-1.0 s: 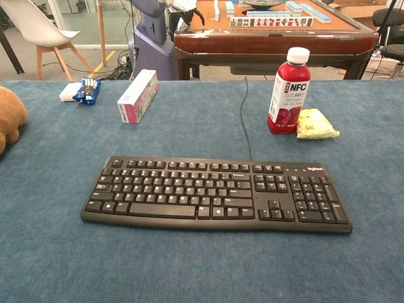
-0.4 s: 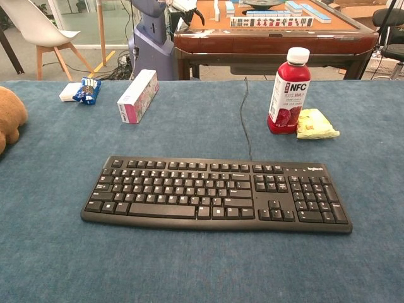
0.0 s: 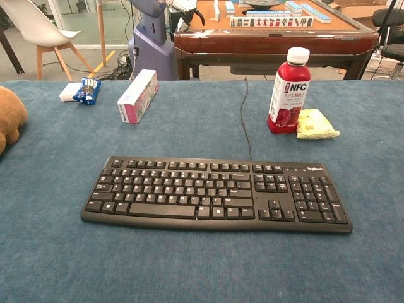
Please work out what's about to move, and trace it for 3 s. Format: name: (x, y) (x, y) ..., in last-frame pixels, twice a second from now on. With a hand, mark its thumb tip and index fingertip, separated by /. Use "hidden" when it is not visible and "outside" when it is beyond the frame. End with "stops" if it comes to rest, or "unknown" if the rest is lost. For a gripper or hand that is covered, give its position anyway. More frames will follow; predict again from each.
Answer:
silver five-fingered robot hand: outside (377, 159)/(348, 165) (355, 170)/(331, 179) (347, 176)/(324, 184) (340, 177)/(319, 185) (347, 165)/(322, 174) outside

